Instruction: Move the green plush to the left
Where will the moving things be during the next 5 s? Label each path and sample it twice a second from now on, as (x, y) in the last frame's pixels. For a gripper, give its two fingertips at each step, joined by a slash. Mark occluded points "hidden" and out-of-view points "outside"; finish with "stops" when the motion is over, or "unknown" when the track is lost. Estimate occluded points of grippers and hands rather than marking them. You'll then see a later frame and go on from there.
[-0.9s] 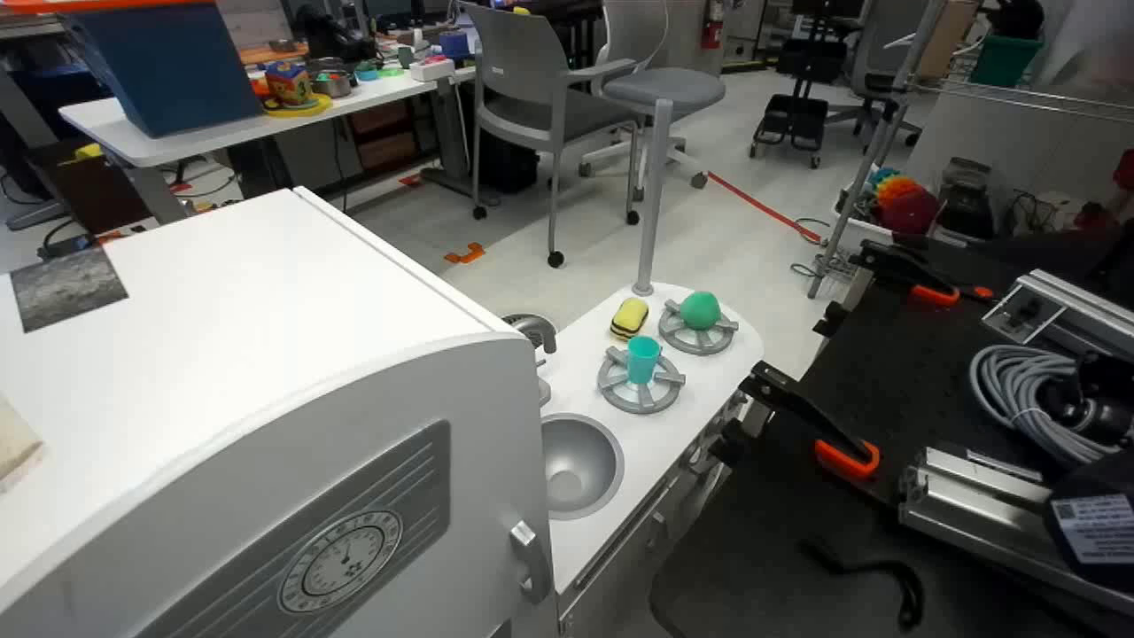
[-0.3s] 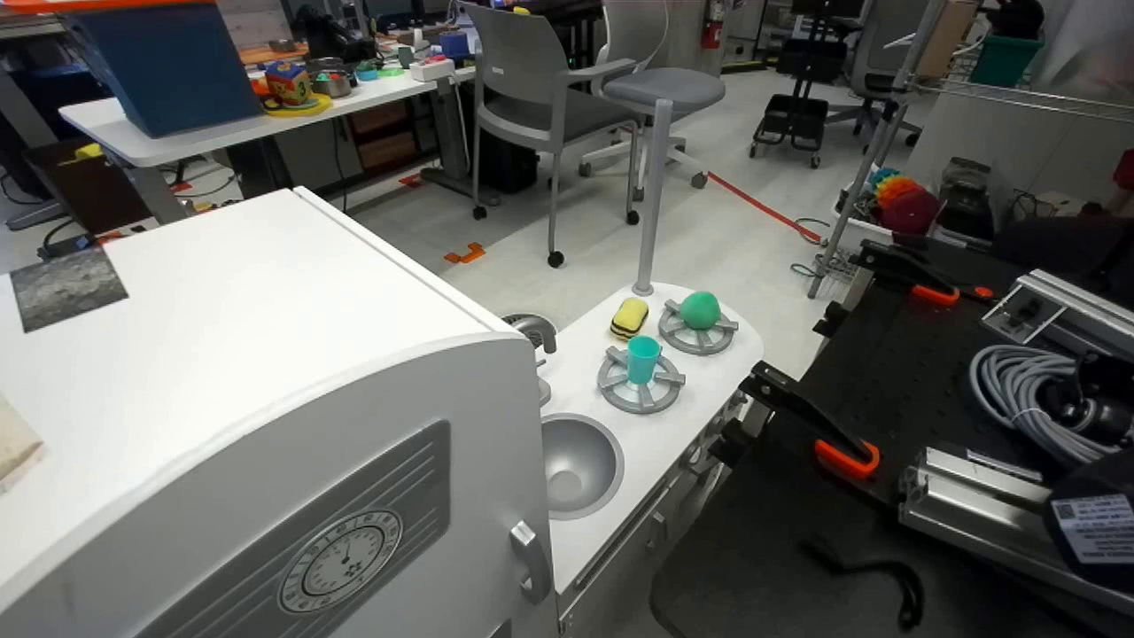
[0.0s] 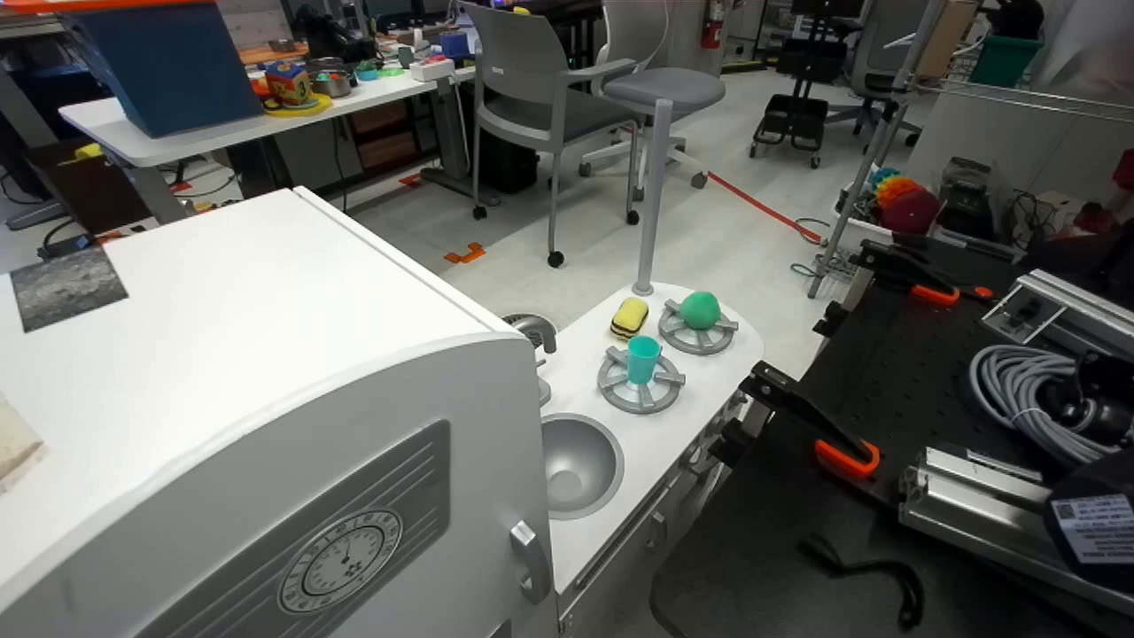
green plush ball: (700, 310) (700, 310) (700, 310) (700, 310) (700, 310) (701, 310) (707, 312) (716, 327) (723, 345) (724, 350) (724, 356)
robot gripper: outside outside outside outside outside (677, 324)/(721, 307) (685, 325)/(716, 310) (689, 342)/(723, 324) (699, 364)/(732, 341) (708, 370)/(742, 345) (717, 377)/(753, 348)

